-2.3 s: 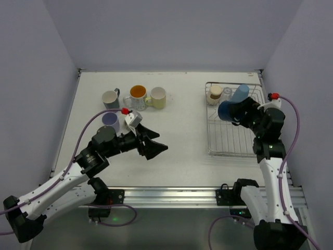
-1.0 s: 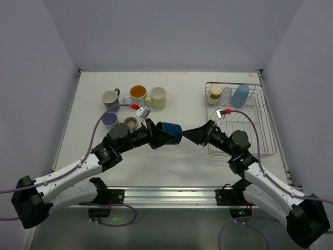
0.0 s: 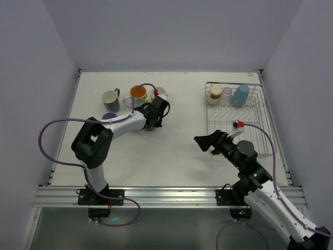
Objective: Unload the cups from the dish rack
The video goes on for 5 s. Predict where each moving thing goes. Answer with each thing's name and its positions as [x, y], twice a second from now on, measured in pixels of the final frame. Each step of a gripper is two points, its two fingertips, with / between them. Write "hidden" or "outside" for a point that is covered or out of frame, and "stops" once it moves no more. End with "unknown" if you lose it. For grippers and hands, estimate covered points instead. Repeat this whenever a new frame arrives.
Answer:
cream cup with brown patch: [214, 95] [214, 95] [214, 95] [214, 95] [214, 95] [214, 95] [210, 94] [191, 109] [173, 126] [169, 119] [167, 115]
robot's left gripper: [155, 122]/[156, 123] [151, 117]/[162, 120] [147, 106]/[159, 114] [139, 125]/[151, 134] [139, 125]/[151, 134] [139, 125]/[152, 134] [141, 126]/[153, 134] [159, 127]/[167, 132] [168, 129]/[170, 131] [169, 120]/[170, 120] [173, 123]/[173, 123]
robot's right gripper: [195, 137]/[206, 138] [200, 129]/[213, 131] [214, 101]/[223, 104] [210, 86]/[224, 90] [210, 89]/[224, 92] [211, 88]/[223, 91] [218, 75]/[231, 79] [186, 112]/[195, 113] [179, 124]/[183, 125] [181, 124]/[190, 126] [199, 129]/[212, 130]

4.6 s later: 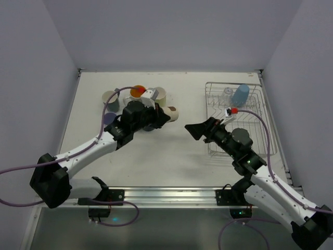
light blue tumbler: [240, 96] [240, 96] [240, 96] [240, 96] [240, 96] [240, 96] [241, 95] [244, 88] [212, 101] [177, 124] [159, 128]
robot's left gripper: [169, 117]/[169, 117] [172, 123]/[172, 124] [169, 119]/[172, 121] [168, 109]/[181, 115] [149, 116]/[163, 126] [139, 129]/[154, 138] [138, 128]/[152, 136] [138, 128]/[152, 136] [152, 128]/[163, 136] [164, 133]/[170, 139] [164, 132]/[165, 132]
robot's right gripper: [186, 125]/[196, 126] [200, 130]/[214, 131] [200, 133]/[214, 134] [211, 114]/[220, 116] [231, 93]/[247, 102] [236, 84]/[251, 92] [239, 88]/[249, 93] [246, 78]/[257, 84] [204, 98]/[213, 100] [182, 125]/[185, 124] [171, 131]/[174, 131]

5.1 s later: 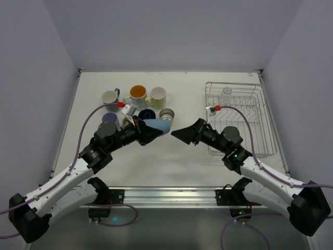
light blue tumbler: [156, 127] hidden hidden [133, 140] stops
small clear glass: [226, 95] [226, 95] [226, 95] [226, 95] [226, 95] [226, 95] [226, 95] [228, 92] [208, 102] [181, 126] [169, 132]
robot's left gripper: [161, 130]/[162, 131] [142, 143]/[144, 144] [139, 143]/[141, 144] [136, 129]/[150, 134] [139, 122]/[153, 131] [139, 125]/[152, 137] [138, 125]/[152, 137] [138, 125]/[152, 137] [143, 127]/[155, 137] [162, 134]/[169, 141] [170, 136]/[171, 139]
robot's right gripper: [172, 132]/[176, 131] [186, 136]/[198, 134] [190, 138]/[203, 136] [196, 132]/[210, 132] [218, 102]/[231, 106] [222, 88]/[236, 92] [221, 88]/[233, 90] [225, 91]/[234, 92] [222, 85]/[231, 88] [180, 128]/[183, 127] [174, 132]/[175, 131]

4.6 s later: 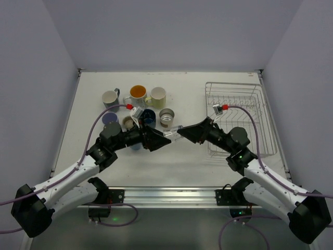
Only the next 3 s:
small clear glass: [173, 134] [168, 131] hidden hidden hidden [153, 141] [153, 141]
robot's left gripper: [165, 134]/[171, 140] [171, 138]/[172, 138] [163, 136]/[163, 136] [159, 143]/[159, 143] [154, 140]/[161, 145] [153, 118]/[171, 128] [107, 102]/[127, 113]
robot's right gripper: [178, 130]/[180, 129] [174, 132]/[175, 132] [190, 138]/[198, 136] [195, 142]/[206, 141] [198, 141]/[208, 139] [217, 135]/[227, 133] [266, 140]/[273, 135]

